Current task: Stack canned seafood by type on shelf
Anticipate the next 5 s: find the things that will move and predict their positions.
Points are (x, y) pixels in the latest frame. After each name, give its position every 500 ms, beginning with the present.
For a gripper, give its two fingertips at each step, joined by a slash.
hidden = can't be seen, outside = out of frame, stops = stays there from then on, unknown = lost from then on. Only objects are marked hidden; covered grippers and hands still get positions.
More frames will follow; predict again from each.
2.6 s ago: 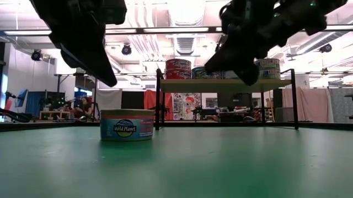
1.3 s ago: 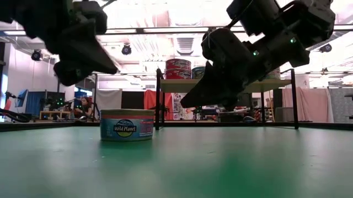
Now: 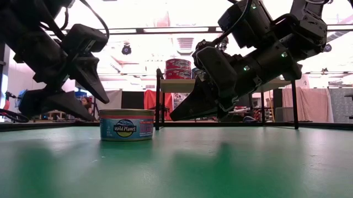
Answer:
blue and pink Wild Planet can: (127, 125) (127, 125) (137, 125) (144, 125) (148, 123) (156, 114) (163, 108) (162, 112) (165, 112) stops
robot's left gripper: (91, 119)/(105, 104) (100, 129)/(114, 111) (112, 135)/(126, 115) (122, 132)/(135, 111) (131, 121)/(142, 101) (142, 107)/(151, 87) (156, 87)/(164, 65) (159, 88)/(168, 66) (163, 88)/(173, 71) (163, 88)/(175, 69) (155, 79)/(168, 63)
robot's right gripper: (170, 117)/(170, 118) (171, 118)/(171, 118) (171, 117)/(171, 118) (172, 119)/(172, 120) (173, 121)/(173, 121) (175, 125)/(175, 125) (179, 131)/(179, 131) (176, 123)/(176, 123) (183, 130)/(184, 130) stops

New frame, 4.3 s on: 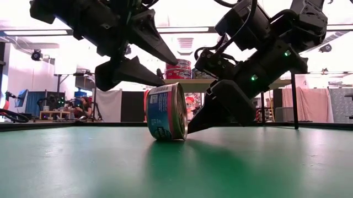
blue and pink Wild Planet can: (167, 111) (166, 111) (165, 112) (166, 112) (167, 112) (169, 112) (168, 112) (164, 112) (157, 111) stops
robot's left gripper: (163, 88)/(174, 70) (159, 82)/(172, 64) (140, 85)/(156, 70) (144, 87)/(170, 74) (147, 92)/(174, 81) (151, 101)/(179, 91) (151, 97)/(179, 85) (151, 96)/(179, 86) (143, 92)/(172, 83) (143, 96)/(173, 86) (146, 103)/(166, 99)
robot's right gripper: (185, 130)/(185, 130) (185, 130)/(185, 130) (185, 131)/(185, 130) (185, 131)/(185, 131) (186, 131)/(186, 131) (185, 131)/(185, 131) (181, 127)/(181, 126) (178, 123)/(178, 122) (169, 110)/(169, 110) (170, 110)/(170, 110) (180, 124)/(180, 124)

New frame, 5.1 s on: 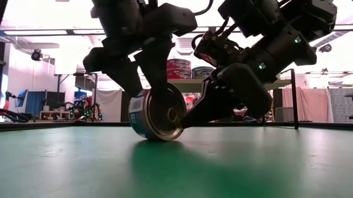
blue and pink Wild Planet can: (158, 112) (163, 96) (164, 71) (163, 52) (163, 32) (163, 21) (163, 10) (164, 4) (165, 1) stops
robot's left gripper: (145, 105)/(162, 101) (151, 90)/(165, 86) (152, 67)/(165, 61) (157, 60)/(168, 51) (150, 38)/(155, 19) (150, 32)/(153, 13) (152, 28)/(153, 10) (158, 9)/outside (158, 9)/outside (159, 8)/outside (160, 9)/outside
robot's right gripper: (180, 125)/(180, 124) (197, 120)/(197, 120) (207, 84)/(207, 84) (210, 67)/(210, 67) (205, 59)/(205, 59) (196, 34)/(196, 34) outside outside (188, 3)/outside (179, 17)/outside (173, 14)/outside

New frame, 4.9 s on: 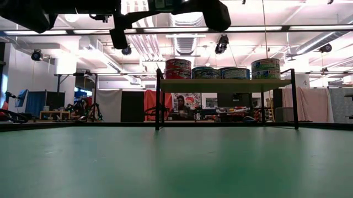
blue and pink Wild Planet can: (166, 1) (165, 3) (164, 4) (164, 4) (170, 1) (175, 8) (179, 18) (178, 32) (172, 46) (176, 48) (178, 50)
robot's left gripper: (159, 7)/outside (160, 13)/outside (163, 5)/outside (164, 5)/outside (164, 9)/outside (161, 20)/outside (135, 28)/(142, 21) (127, 39)/(136, 41) (125, 46)/(133, 50) (118, 47)/(127, 52) (117, 48)/(126, 53)
robot's right gripper: (173, 15)/outside (174, 14)/outside (175, 17)/outside (173, 15)/outside (180, 8)/outside outside (184, 23)/(184, 15) (183, 36)/(183, 29) (177, 48)/(177, 42) (182, 51)/(181, 45) (183, 53)/(182, 47)

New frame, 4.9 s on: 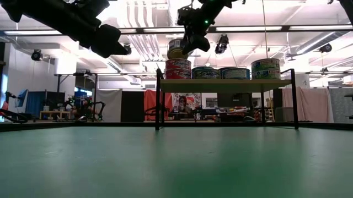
blue and pink Wild Planet can: (178, 50) (176, 53) (176, 53) (176, 53) (175, 53) (175, 53) (175, 53) (176, 53) (175, 56) stops
robot's right gripper: (184, 52)/(182, 46) (183, 56)/(181, 51) (182, 56)/(181, 50) (183, 57)/(181, 50) (183, 57)/(180, 50) (183, 57)/(180, 50) (182, 56)/(180, 49) (182, 56)/(181, 49) (181, 62)/(180, 55) (183, 63)/(182, 55) (184, 63)/(182, 54)

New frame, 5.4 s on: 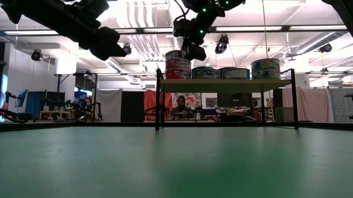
robot's left gripper: (117, 49)/(126, 55) (117, 49)/(125, 55) (117, 50)/(126, 55) (124, 48)/(132, 52) (128, 43)/(136, 44) (131, 57)/(138, 51) (89, 88)/(97, 87) (19, 74)/(27, 77) outside outside outside
robot's right gripper: (184, 62)/(182, 52) (184, 62)/(183, 52) (187, 58)/(185, 48) (192, 47)/(192, 48) (189, 54)/(185, 58) (213, 42)/(205, 51) (228, 53)/(220, 60) (231, 57)/(221, 64) (231, 57)/(222, 64) (250, 73)/(238, 80) (246, 64)/(234, 72)

